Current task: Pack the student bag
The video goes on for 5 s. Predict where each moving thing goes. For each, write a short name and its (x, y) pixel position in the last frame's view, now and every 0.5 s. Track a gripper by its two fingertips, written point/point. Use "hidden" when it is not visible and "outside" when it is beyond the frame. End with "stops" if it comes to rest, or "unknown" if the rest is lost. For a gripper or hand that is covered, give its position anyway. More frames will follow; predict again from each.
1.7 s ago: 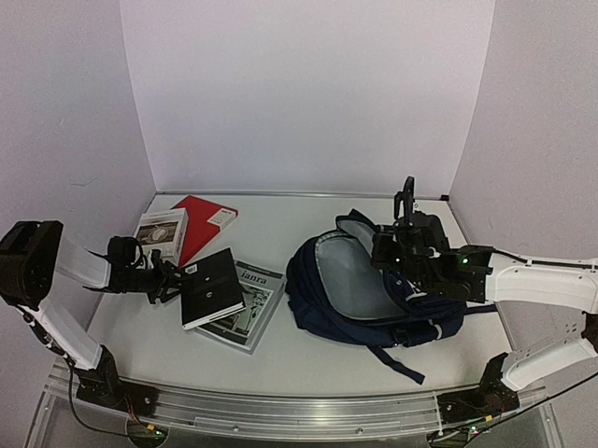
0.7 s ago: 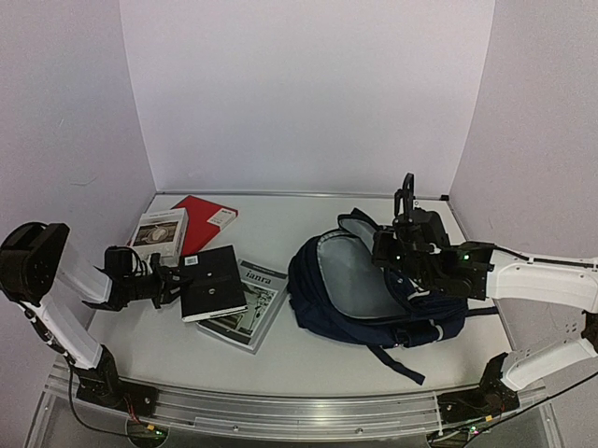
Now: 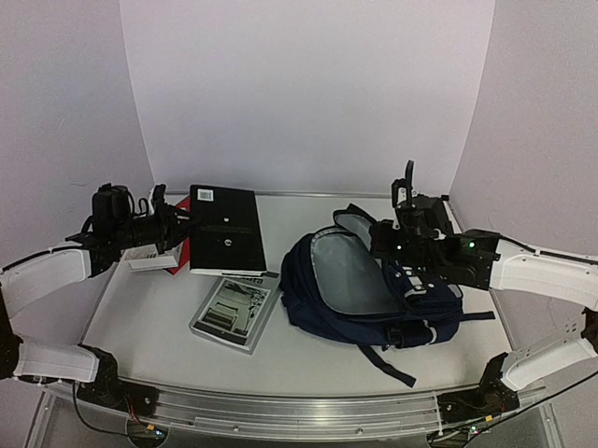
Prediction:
black book: (226, 231) (280, 256) (309, 261) (331, 262) (347, 273) (354, 278) (360, 282) (361, 287) hidden hidden hidden
grey ianra book: (235, 307) (234, 307) (234, 307) (233, 307) (232, 307) (229, 309) (227, 311) (224, 312) stops
navy blue backpack: (369, 285) (357, 282) (353, 281) (351, 281) (349, 282) (347, 283) (346, 286) (346, 290) stops
left gripper: (203, 218)/(201, 224) (257, 239)/(255, 246) (285, 244)/(283, 251) (306, 245)/(305, 252) (322, 252)/(320, 259) (329, 258)/(324, 271) (322, 256)/(313, 270) (294, 241)/(282, 251) (272, 224)/(257, 230) (299, 235)/(285, 239) (295, 246)/(283, 253)
right gripper: (370, 243)/(373, 248) (358, 236)/(360, 242) (349, 239)/(352, 244) (342, 243)/(345, 249) (338, 245)/(341, 251) (337, 246)/(340, 252) (335, 249)/(337, 255) (330, 257)/(333, 263) (306, 263)/(315, 288) (378, 245)/(380, 265) (405, 277)/(410, 289)

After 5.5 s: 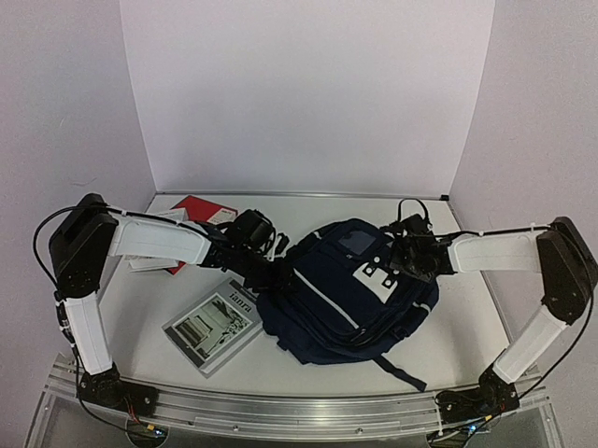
navy blue backpack: (348, 293) (349, 293) (350, 293) (351, 292) (353, 290) (355, 289) (357, 288) (357, 288) (357, 287) (354, 281) (349, 274)
left gripper: (295, 280)/(291, 285) (295, 279)/(291, 284) (294, 278)/(291, 283) (293, 279)/(290, 284) (292, 282)/(290, 287) (301, 284)/(299, 288) (317, 297)/(314, 301) stops
right gripper: (392, 259)/(397, 268) (359, 273)/(364, 284) (324, 288)/(329, 302) (298, 297)/(303, 312) (288, 295)/(291, 306) (312, 275)/(315, 281) (326, 273)/(329, 279) (326, 272)/(329, 278) (321, 272)/(323, 277) (308, 267)/(312, 274) (297, 259)/(300, 267)

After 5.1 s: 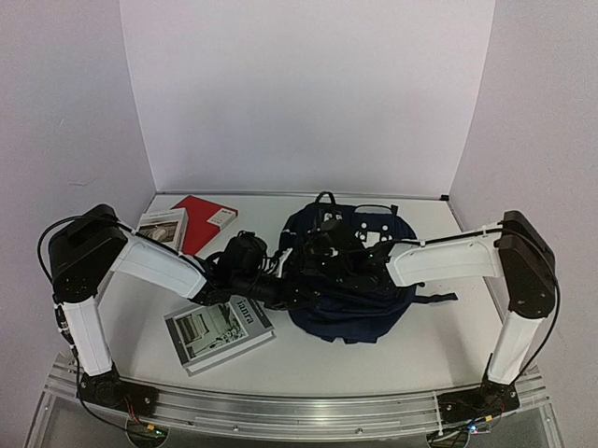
navy blue backpack: (349, 273) (345, 272) (342, 273) (337, 273) (332, 273) (333, 272) (333, 272) (333, 272) (331, 269) (327, 262) (327, 254)
left gripper: (316, 296)/(313, 301) (300, 292)/(298, 297) (294, 292)/(292, 297) (311, 297)/(308, 302) (329, 302)/(325, 307) (339, 302)/(332, 307) (298, 266)/(280, 276) (283, 281)/(266, 292) (271, 284)/(256, 294) (259, 265)/(252, 272) (247, 246)/(243, 251)
right gripper: (295, 258)/(299, 266) (362, 224)/(364, 241) (394, 256)/(397, 264) (384, 267)/(387, 274) (373, 279)/(376, 285) (368, 276)/(371, 283) (355, 273)/(363, 287) (345, 298)/(351, 311) (340, 309)/(346, 320) (344, 297)/(349, 305) (351, 284)/(354, 290)

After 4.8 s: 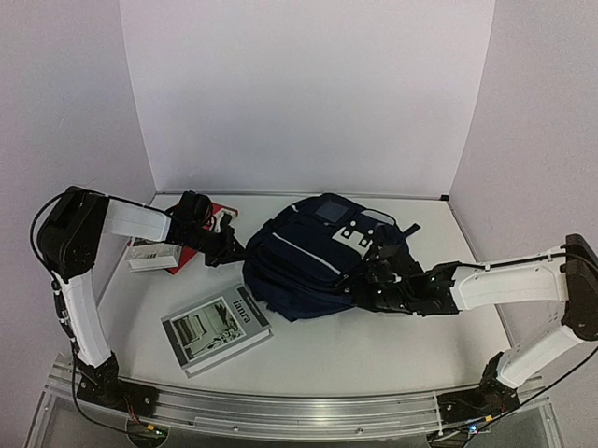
navy blue backpack: (324, 257) (332, 250) (335, 246) (334, 246) (329, 245) (319, 243) (309, 242) (299, 241) (295, 233) (291, 225) (290, 222)
left gripper: (250, 253)/(249, 257) (241, 232)/(231, 241) (262, 231)/(242, 245) (283, 260)/(269, 278) (280, 272)/(273, 286) (257, 263)/(254, 269) (242, 252)/(240, 258) (230, 243)/(228, 248) (231, 218)/(230, 224) (233, 194)/(231, 199) (234, 184)/(232, 190)
right gripper: (348, 288)/(350, 294) (359, 275)/(362, 281) (365, 268)/(367, 273) (364, 267)/(367, 273) (362, 266)/(365, 272) (362, 263)/(365, 269) (369, 256)/(372, 265) (377, 249)/(379, 262) (351, 259)/(357, 273) (325, 268)/(334, 283) (313, 272)/(324, 288)

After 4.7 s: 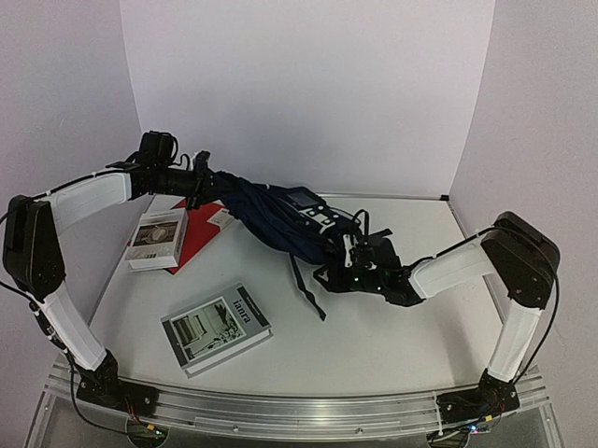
navy blue backpack: (290, 222) (290, 222) (293, 224) (319, 236) (338, 246) (335, 251) (336, 252) (342, 256) (347, 260) (351, 264) (350, 264)
left gripper: (234, 184)/(232, 189) (234, 184)/(232, 190) (237, 188)/(235, 193) (261, 209)/(260, 214) (278, 230)/(273, 237) (273, 247)/(258, 261) (269, 248)/(250, 265) (271, 249)/(255, 263) (273, 249)/(259, 262) (276, 252)/(264, 263) (288, 288)/(278, 297)
right gripper: (314, 272)/(325, 287) (312, 272)/(324, 289) (311, 274)/(322, 290) (312, 289)/(319, 299) (312, 300)/(315, 305) (307, 300)/(310, 304) (305, 298)/(308, 303) (300, 291)/(303, 298) (294, 284)/(297, 292) (290, 276)/(294, 286) (306, 258)/(312, 272)

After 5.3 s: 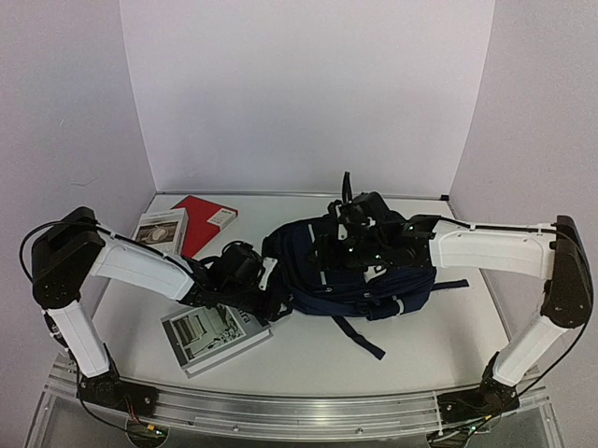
navy blue backpack: (349, 264) (349, 264) (348, 264) (342, 265) (339, 266) (337, 268) (338, 273) (338, 278) (338, 281) stops
left gripper: (293, 304)/(285, 315) (296, 305)/(292, 312) (291, 302)/(288, 307) (284, 290)/(281, 295) (276, 276)/(274, 281) (267, 261)/(265, 266) (264, 262)/(260, 268) (260, 262)/(254, 269) (259, 260)/(254, 266) (258, 257)/(255, 262) (258, 254)/(256, 258)
right gripper: (311, 252)/(318, 267) (311, 254)/(318, 270) (310, 261)/(316, 276) (298, 283)/(304, 294) (298, 291)/(304, 299) (306, 291)/(311, 298) (299, 282)/(304, 292) (290, 273)/(296, 287) (291, 270)/(296, 283) (294, 269)/(299, 279) (297, 268)/(301, 275)

